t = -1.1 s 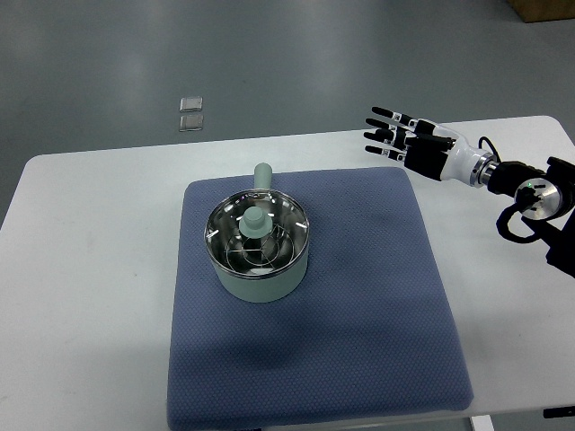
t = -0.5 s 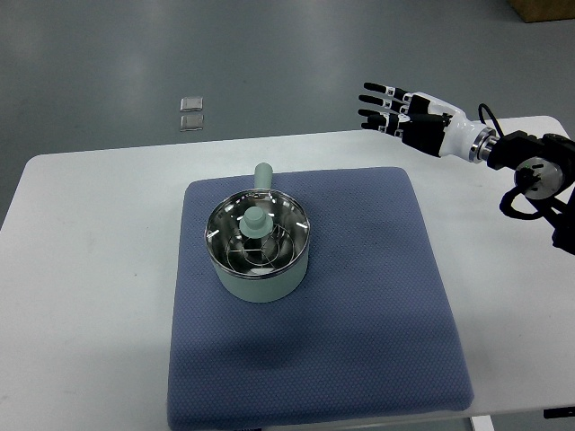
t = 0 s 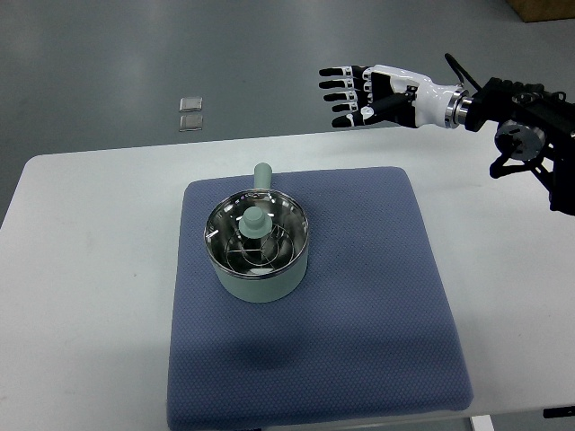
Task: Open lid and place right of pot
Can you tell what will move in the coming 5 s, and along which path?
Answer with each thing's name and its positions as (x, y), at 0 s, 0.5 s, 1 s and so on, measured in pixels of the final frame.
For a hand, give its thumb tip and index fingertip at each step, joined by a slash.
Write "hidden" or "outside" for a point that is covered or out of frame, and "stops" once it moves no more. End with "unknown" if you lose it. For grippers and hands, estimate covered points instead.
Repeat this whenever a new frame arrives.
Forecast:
glass lid with green knob: (257, 233) (257, 233) (257, 233) (257, 233) (257, 233) (257, 233) (257, 233) (260, 234) (262, 233) (259, 228) (284, 213)
black and white robot hand: (332, 124)/(319, 72) (302, 171)/(258, 118) (284, 204)/(222, 160) (275, 226)/(203, 193) (277, 229)/(212, 209) (275, 226)/(223, 214) (272, 224)/(233, 218) (269, 224)/(242, 223) (271, 219)/(245, 219) (268, 214)/(242, 213) (294, 199)/(269, 197)

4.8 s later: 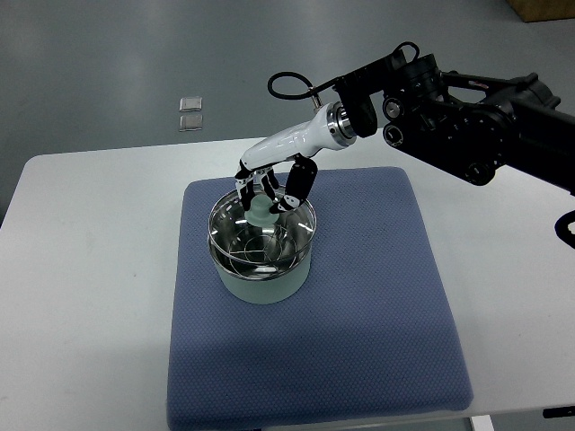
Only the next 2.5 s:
glass lid with green knob: (262, 224) (316, 197) (352, 192) (362, 220) (366, 232) (366, 232)
black and white robot hand: (271, 210)/(246, 209) (327, 183)/(303, 179) (365, 178)/(336, 161) (378, 204)/(336, 161) (381, 189)/(345, 143) (376, 145)/(361, 114)

